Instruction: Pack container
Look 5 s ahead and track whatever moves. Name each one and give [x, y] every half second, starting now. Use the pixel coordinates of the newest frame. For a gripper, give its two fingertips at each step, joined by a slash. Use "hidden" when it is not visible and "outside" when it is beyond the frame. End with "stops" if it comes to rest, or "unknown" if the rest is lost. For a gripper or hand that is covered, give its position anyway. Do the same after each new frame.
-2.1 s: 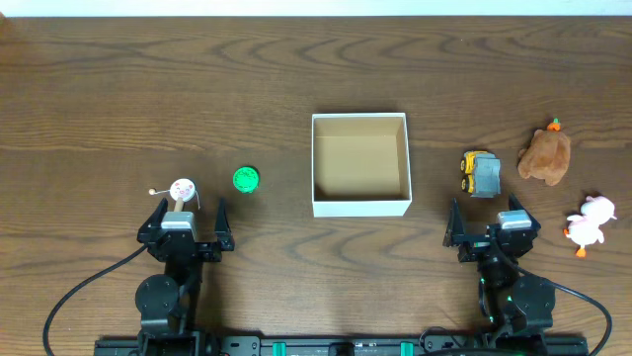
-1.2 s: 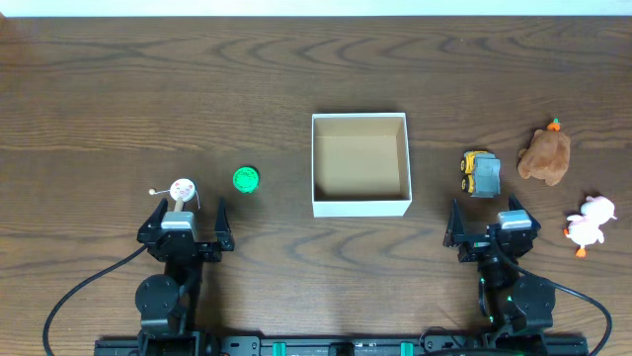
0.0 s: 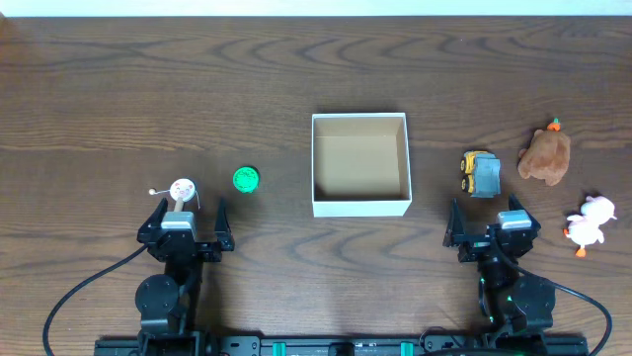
yellow and grey toy dump truck: [481, 174] [481, 174] [481, 174] [481, 174] [481, 174] [481, 174] [481, 174] [480, 174] [480, 173] [451, 156] [377, 113]
robot's left gripper: [169, 201]/[221, 201] [169, 201]/[221, 201] [169, 201]/[221, 201] [167, 198]/[220, 198] [167, 203]/[218, 197] [169, 192]/[220, 181] stops
robot's right gripper: [453, 200]/[508, 196] [453, 200]/[508, 196] [452, 200]/[507, 196] [450, 198]/[501, 197] [452, 149]/[507, 149] [465, 147]/[519, 148] [476, 157]/[525, 164] [466, 167]/[504, 171] [472, 166]/[493, 168] [463, 144]/[484, 144] [371, 118]/[394, 116]

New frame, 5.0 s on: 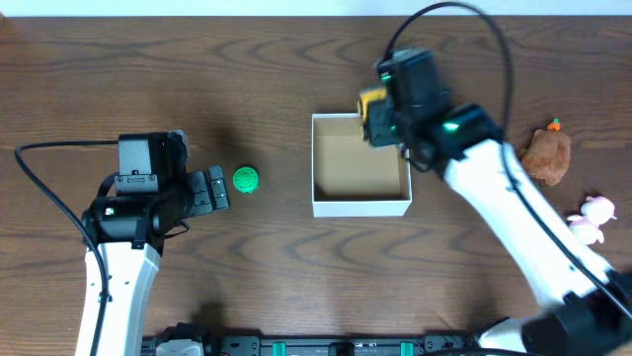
yellow and grey toy dump truck: [377, 113] [370, 124] [362, 136] [354, 147] stops
brown plush capybara with orange: [545, 155] [545, 155] [545, 155] [545, 155] [545, 155] [545, 155] [545, 155] [536, 123] [446, 104] [394, 121] [383, 142]
robot's right gripper: [371, 118]/[394, 116] [362, 140]/[396, 140] [418, 88]/[472, 95] [514, 128]/[564, 151] [527, 132]/[575, 158] [557, 133]/[603, 163] [529, 150]/[572, 172] [543, 152]/[549, 156] [437, 118]/[446, 118] [391, 137]/[400, 136] [381, 160]/[396, 158]

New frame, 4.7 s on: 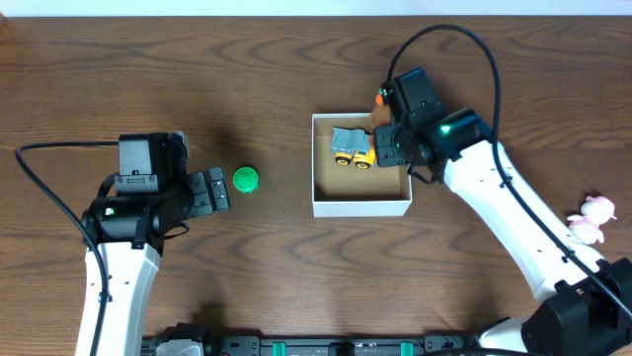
brown plush capybara with orange: [389, 128] [379, 152] [368, 177] [368, 177] [363, 178] [360, 177] stops
robot's right gripper: [387, 144]/[396, 143] [367, 158]/[406, 154] [364, 150]/[402, 146] [384, 163]/[384, 163] [357, 181]/[357, 181] [338, 194]/[338, 194] [370, 173]/[370, 173] [365, 185]/[365, 185] [348, 186]/[348, 186] [332, 188]/[332, 188] [343, 168]/[345, 166]

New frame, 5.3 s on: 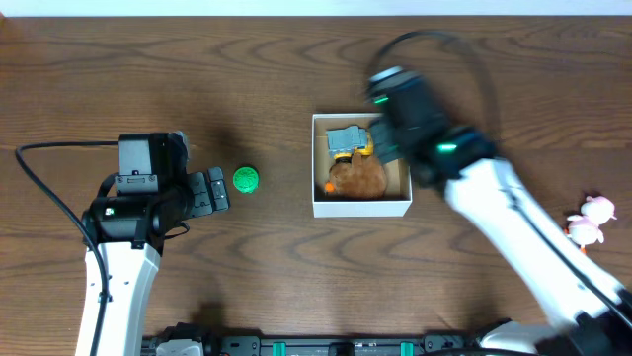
white toy duck with pink hat: [590, 223] [590, 223] [590, 223] [589, 223] [550, 183] [477, 122] [385, 126] [386, 145] stops
robot's left gripper: [173, 197]/[223, 186] [173, 196]/[223, 185] [173, 196]/[223, 185] [173, 196]/[222, 185] [173, 196]/[223, 185] [172, 194]/[222, 183] [172, 194]/[222, 183] [172, 194]/[222, 183] [172, 194]/[222, 184] [176, 191]/[226, 181] [193, 162]/[240, 153]
robot's right gripper: [387, 122]/[410, 115] [557, 135]/[610, 163] [583, 186]/[625, 222] [569, 210]/[593, 230] [572, 206]/[573, 206] [469, 122]/[470, 122] [387, 126]/[389, 126] [375, 135]/[396, 133] [379, 130]/[402, 129] [512, 108]/[558, 129] [491, 140]/[532, 160]

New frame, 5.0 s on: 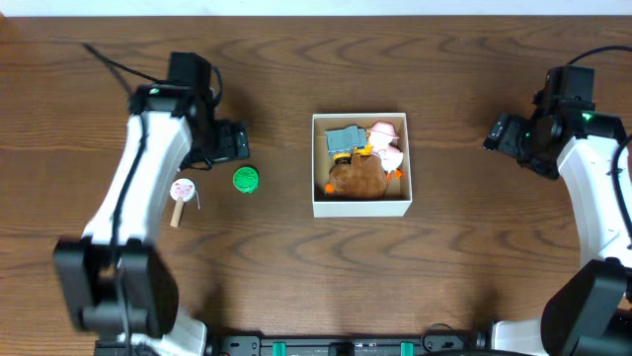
round green plastic toy: [246, 179] [246, 179] [246, 179] [246, 179] [245, 180] [247, 175] [259, 149] hidden hidden [327, 162] [327, 162]
robot's left gripper: [194, 164]/[241, 155] [221, 179]/[265, 175] [222, 179]/[265, 176] [222, 185]/[265, 182] [231, 185]/[256, 183] [231, 191]/[252, 190] [268, 143]/[292, 146] [319, 150]/[346, 164] [295, 145]/[335, 162] [167, 152]/[218, 134] [145, 198]/[190, 173]

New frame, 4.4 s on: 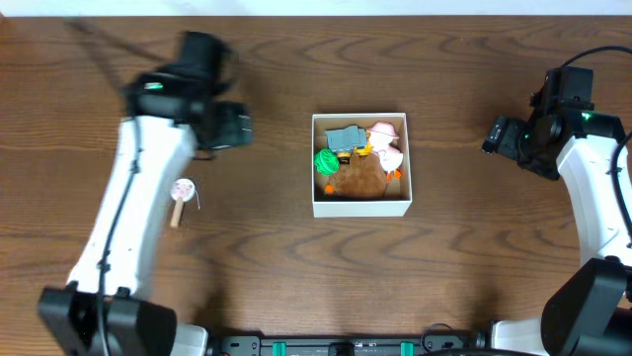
white rattle drum with wooden handle: [180, 198] [180, 198] [180, 198] [180, 198] [180, 198] [180, 197] [181, 194] [212, 175] [336, 137] [361, 181] [362, 196]
robot's left gripper: [183, 145]/[234, 134] [153, 188]/[198, 163] [152, 220]/[197, 204] [157, 217]/[201, 206] [161, 219]/[205, 209] [174, 218]/[196, 212] [184, 216]/[187, 216] [194, 172]/[197, 171] [323, 157]/[325, 159] [337, 174]/[359, 194] [298, 160]/[325, 175]

